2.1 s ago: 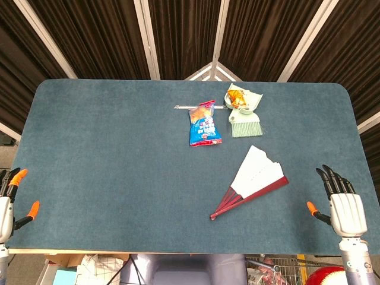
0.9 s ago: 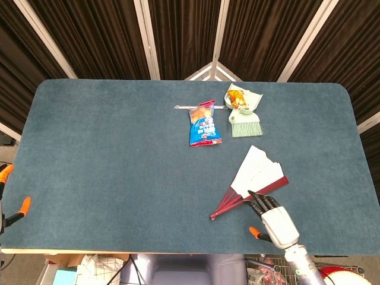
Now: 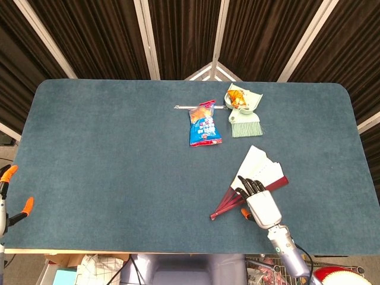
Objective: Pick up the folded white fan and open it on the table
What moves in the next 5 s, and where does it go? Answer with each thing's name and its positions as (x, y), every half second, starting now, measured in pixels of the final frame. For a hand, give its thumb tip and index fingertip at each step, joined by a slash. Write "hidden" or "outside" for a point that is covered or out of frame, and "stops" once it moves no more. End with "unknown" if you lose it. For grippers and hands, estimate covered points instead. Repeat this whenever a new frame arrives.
white folding fan with red ribs: (253, 179) (253, 179) (253, 179) (253, 178) (254, 177) (254, 176) (255, 176) (255, 176) (257, 175) (252, 177) (233, 172)
left robot hand: (32, 198)/(17, 166) (34, 198)/(20, 166) (35, 198)/(21, 166) (37, 198)/(24, 166) (39, 198)/(25, 167) (39, 198)/(26, 167) (40, 199)/(27, 167) stops
right robot hand: (242, 210)/(236, 190) (242, 205)/(238, 190) (242, 204)/(239, 190) (244, 202)/(243, 190) (245, 200)/(245, 191) (246, 199)/(247, 193) (246, 198)/(247, 193) (247, 198)/(248, 193) (249, 196)/(250, 192) (245, 194)/(247, 190) (232, 184)/(235, 178)

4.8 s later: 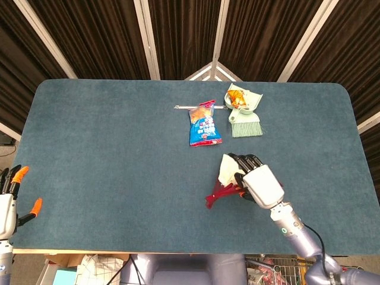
white folding fan with red ribs: (242, 179) (217, 166) (185, 171) (167, 168) (160, 169) (155, 172) (153, 174) (157, 175) (165, 172) (166, 164) (177, 152)
left robot hand: (40, 199)/(28, 167) (48, 200)/(35, 167) (63, 198)/(52, 165) (86, 188)/(81, 156) (106, 187)/(104, 152) (123, 187)/(126, 150) (143, 185)/(143, 153) (156, 181)/(153, 159) (145, 179)/(147, 167) (134, 171)/(135, 164) (127, 169)/(128, 160)
right robot hand: (240, 192)/(242, 187) (218, 176)/(221, 170) (187, 178)/(188, 172) (167, 174)/(169, 169) (160, 175)/(163, 170) (156, 178)/(158, 172) (155, 181)/(157, 175) (159, 180)/(161, 174) (165, 175)/(168, 170) (179, 166)/(182, 161) (198, 155)/(202, 152)

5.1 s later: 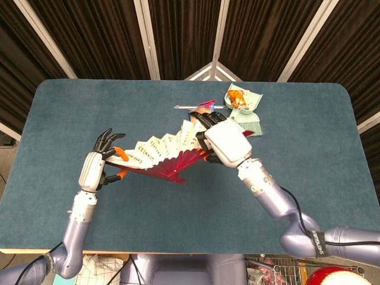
white folding fan with red ribs: (179, 150) (188, 136) (194, 131) (197, 132) (194, 140) (197, 144) (201, 143) (222, 144) (236, 150) (236, 160) (229, 165)
left robot hand: (126, 169)/(127, 160) (126, 170)/(128, 160) (128, 170)/(129, 161) (126, 171)/(128, 161) (128, 172)/(131, 159) (131, 176)/(132, 145) (129, 172)/(126, 143) (115, 171)/(110, 143) (89, 181)/(84, 150) (81, 185)/(75, 154) (81, 184)/(75, 153)
right robot hand: (202, 153)/(207, 150) (215, 144)/(221, 144) (225, 142)/(231, 142) (231, 144)/(236, 144) (233, 153)/(237, 151) (239, 162)/(237, 153) (245, 160)/(236, 124) (258, 162)/(252, 128) (275, 170)/(269, 135) (274, 183)/(264, 150) (267, 186)/(256, 153)

